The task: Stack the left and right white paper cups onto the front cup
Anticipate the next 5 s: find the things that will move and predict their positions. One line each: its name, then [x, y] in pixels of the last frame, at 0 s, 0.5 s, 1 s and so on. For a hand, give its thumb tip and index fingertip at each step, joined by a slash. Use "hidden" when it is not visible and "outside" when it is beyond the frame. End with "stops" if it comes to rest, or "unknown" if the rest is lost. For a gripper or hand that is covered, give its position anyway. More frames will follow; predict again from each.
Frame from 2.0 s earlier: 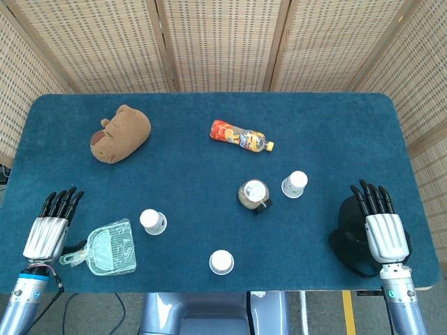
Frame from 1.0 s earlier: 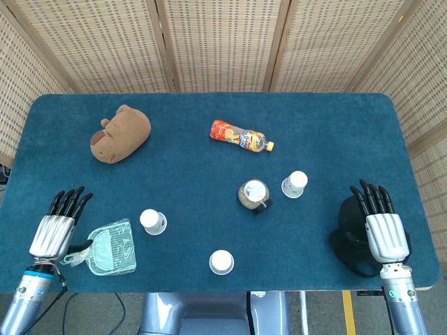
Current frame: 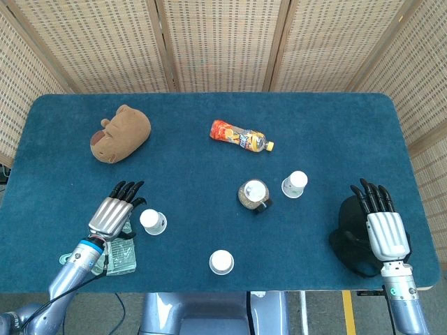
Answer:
white paper cup: [153, 222] [153, 222] [153, 221] [162, 221] [189, 230] [211, 250] [217, 257] [220, 253] stops
left robot hand: [135, 234]/[146, 202] [144, 232]/[154, 205] [147, 230]/[155, 206] [154, 230]/[163, 207] [178, 239]/[189, 216] [200, 257]/[212, 236] [206, 265]/[220, 244] [201, 263]/[217, 235] [193, 264]/[209, 233] [196, 258]/[214, 240] [200, 263]/[219, 248]

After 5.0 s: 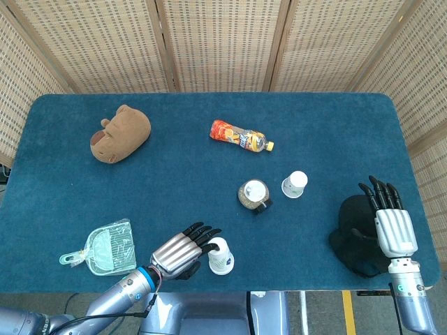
white paper cup: [294, 184] [294, 184] [294, 184] [294, 184] [294, 184] [294, 184] [294, 184] [293, 185] [291, 185] [286, 190] [270, 221]
left robot hand: [200, 263]/[219, 248] [199, 261]/[217, 247] [180, 251]/[196, 228] [122, 237]/[126, 195] [83, 239]/[77, 189] [81, 238]/[73, 187] [84, 238]/[78, 188] [86, 239]/[81, 188] stops
right robot hand: [352, 229]/[360, 184] [351, 229]/[358, 184] [350, 230]/[357, 184] [341, 224]/[345, 177] [322, 209]/[319, 163] [306, 200]/[300, 161] [305, 197]/[299, 164] [301, 196]/[296, 167] [296, 196]/[293, 171] [292, 203]/[289, 177] [279, 236]/[273, 210]

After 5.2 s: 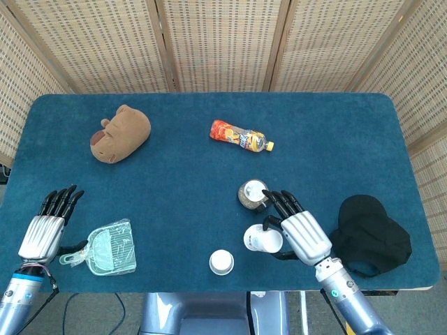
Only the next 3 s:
white paper cup: [262, 239] [246, 252] [237, 260] [233, 261] [226, 262] [221, 262] [221, 262]
right robot hand: [272, 253]/[265, 228] [257, 266]/[247, 241] [248, 274]/[237, 249] [243, 274]/[232, 250] [237, 274]/[225, 247] [246, 268]/[230, 233] [263, 260]/[247, 219]

